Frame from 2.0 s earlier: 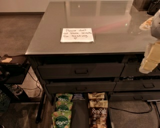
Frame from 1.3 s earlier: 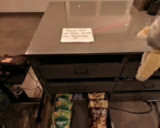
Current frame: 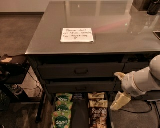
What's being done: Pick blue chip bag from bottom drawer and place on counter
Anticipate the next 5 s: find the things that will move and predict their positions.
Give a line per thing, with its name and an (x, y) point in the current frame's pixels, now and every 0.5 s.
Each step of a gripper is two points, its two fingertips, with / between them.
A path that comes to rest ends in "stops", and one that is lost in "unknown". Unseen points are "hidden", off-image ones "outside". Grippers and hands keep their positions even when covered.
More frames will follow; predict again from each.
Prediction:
robot gripper with tan fingers: (115, 74)/(112, 109) (114, 78)/(110, 112) (112, 82)/(109, 115) (110, 87)/(106, 118) (106, 92)/(102, 122) (104, 95)/(100, 123) (101, 98)/(98, 125) (95, 99)/(92, 124) (89, 100)/(87, 124) (86, 100)/(83, 124) (87, 99)/(84, 121)

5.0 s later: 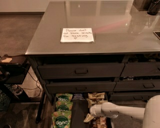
robot gripper with tan fingers: (87, 99)/(84, 121) (85, 96)/(83, 117) (85, 95)/(82, 113) (85, 94)/(82, 111) (85, 94)/(82, 108) (84, 94)/(80, 105) (82, 94)/(79, 103) (82, 93)/(79, 101) (82, 93)/(79, 101) (81, 94)/(79, 98) (80, 95)/(80, 98)

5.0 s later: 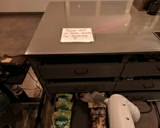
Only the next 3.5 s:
blue chip bag: (80, 92) (80, 93) (79, 95) (80, 97) (82, 100) (82, 103) (82, 104) (81, 106)
robot gripper with tan fingers: (80, 95)/(80, 98) (80, 97)/(79, 99) (79, 98)/(78, 100) (80, 99)/(80, 102) (82, 103)/(81, 106) (83, 107)/(83, 110) (83, 109)/(83, 112) (82, 110)/(82, 113)

